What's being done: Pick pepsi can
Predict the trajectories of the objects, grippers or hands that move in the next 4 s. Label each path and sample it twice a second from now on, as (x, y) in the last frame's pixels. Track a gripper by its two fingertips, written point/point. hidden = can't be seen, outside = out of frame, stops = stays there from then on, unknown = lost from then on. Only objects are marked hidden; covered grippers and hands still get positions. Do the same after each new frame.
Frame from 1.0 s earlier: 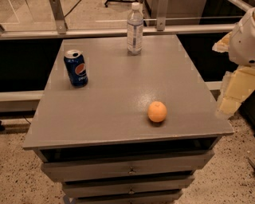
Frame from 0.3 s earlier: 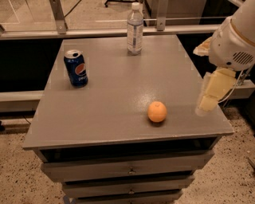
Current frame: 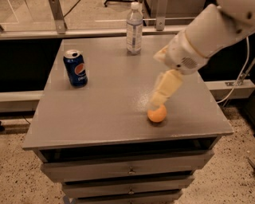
blue Pepsi can: (76, 69) (76, 69) (76, 69) (75, 68) (73, 68) (69, 67) (69, 67) (70, 63) (76, 49)
robot gripper: (152, 106)/(155, 57) (116, 102)/(126, 55) (112, 100)/(123, 53) (87, 96)/(98, 54) (62, 91)/(73, 55) (57, 89)/(68, 56) (60, 82)/(68, 59) (64, 71)/(70, 57) (70, 58)/(76, 43)

